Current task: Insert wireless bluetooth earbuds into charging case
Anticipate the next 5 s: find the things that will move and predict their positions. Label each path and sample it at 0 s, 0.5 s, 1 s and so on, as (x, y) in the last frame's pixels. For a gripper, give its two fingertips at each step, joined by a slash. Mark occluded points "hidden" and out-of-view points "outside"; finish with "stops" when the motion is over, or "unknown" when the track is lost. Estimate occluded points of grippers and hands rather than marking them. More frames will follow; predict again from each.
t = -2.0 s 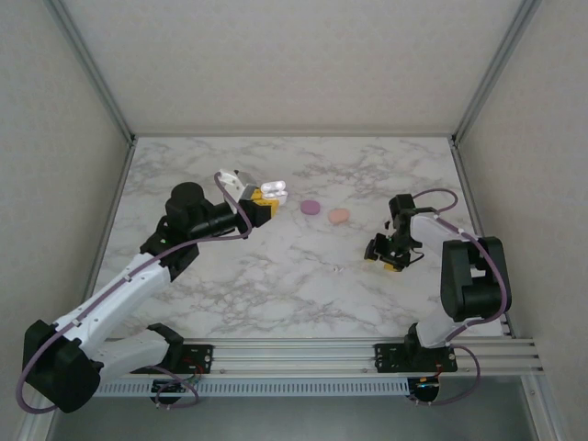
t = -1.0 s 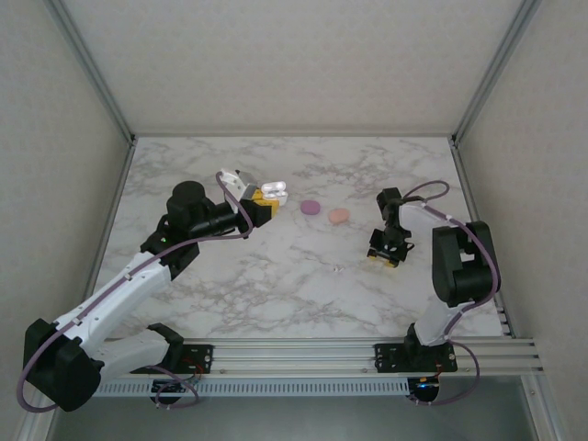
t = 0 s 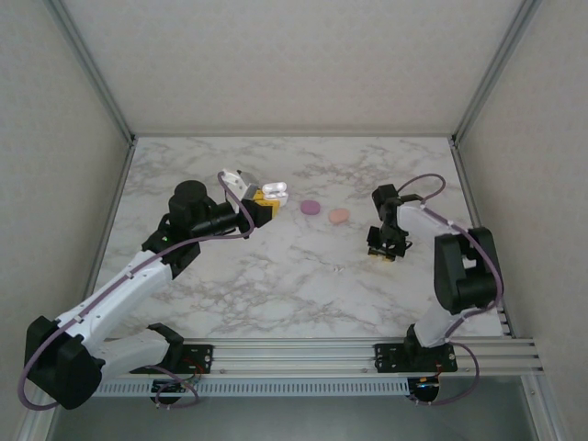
white charging case: (275, 194) (285, 194) (286, 193) (287, 192) (287, 191) (286, 189) (286, 189) (278, 191) stops
white earbud: (379, 259) hidden hidden hidden hidden hidden (291, 191) (284, 192) stops
robot's left gripper: (276, 196)/(279, 202) (287, 197)/(290, 202) (292, 197)/(294, 202) (293, 195)/(295, 200) (292, 194)/(295, 199) (291, 192)/(293, 198) (289, 191)/(292, 197) (277, 193)/(281, 199) stops
robot's right gripper: (375, 254)/(381, 256) (342, 185)/(351, 183) (302, 182)/(309, 177) (298, 179)/(305, 175) (290, 185)/(300, 177) (285, 189)/(309, 174) (323, 166)/(349, 162) (334, 244)/(351, 246) (323, 257)/(339, 260) (326, 272)/(343, 273) (329, 263)/(346, 262)

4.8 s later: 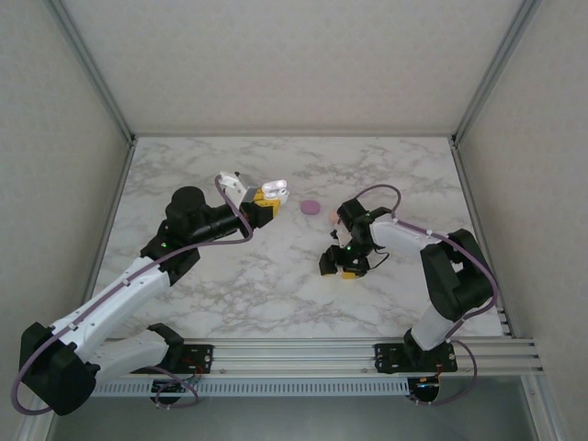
white charging case: (275, 191) (275, 191) (274, 191) (274, 192) (274, 192) (282, 191) (291, 189) (296, 187) hidden hidden hidden
robot's left gripper: (276, 195)/(280, 200) (276, 195)/(279, 200) (275, 194)/(279, 200) (275, 195)/(279, 200) (275, 195)/(279, 201) (287, 189)/(291, 194) (296, 186)/(300, 192) (296, 182)/(300, 187) stops
robot's right gripper: (324, 274)/(341, 274) (327, 264)/(342, 259) (328, 271)/(339, 265) (331, 270)/(339, 265) (331, 262)/(337, 260) (327, 182)/(334, 183) (300, 169)/(305, 172) (287, 171)/(292, 174) (285, 171)/(293, 175) (287, 170)/(299, 175) (301, 146)/(312, 148)

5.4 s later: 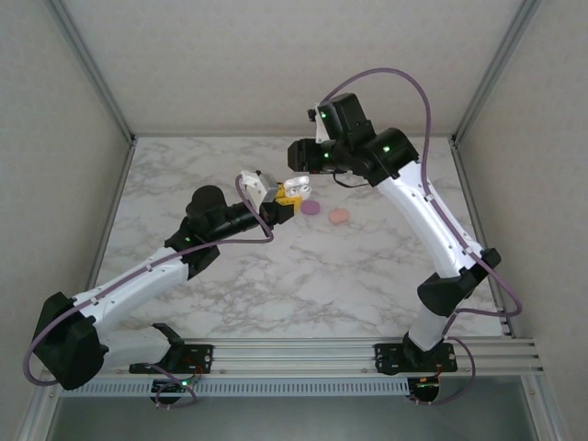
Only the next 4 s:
white charging case: (298, 188) (298, 193) (301, 202) (303, 229) (297, 239) stops
robot's left gripper: (299, 191)/(302, 197) (300, 194)/(303, 201) (300, 193)/(303, 199) (306, 233)/(310, 235) (305, 237)/(310, 238) (292, 237)/(301, 237) (233, 208)/(263, 210) (157, 214)/(191, 210) (175, 216)/(206, 216)
robot's right gripper: (293, 155)/(309, 154) (293, 172)/(307, 170) (326, 178)/(347, 177) (364, 219)/(383, 227) (366, 225)/(384, 233) (381, 220)/(400, 229) (391, 223)/(418, 226) (378, 220)/(405, 219) (383, 215)/(414, 216)

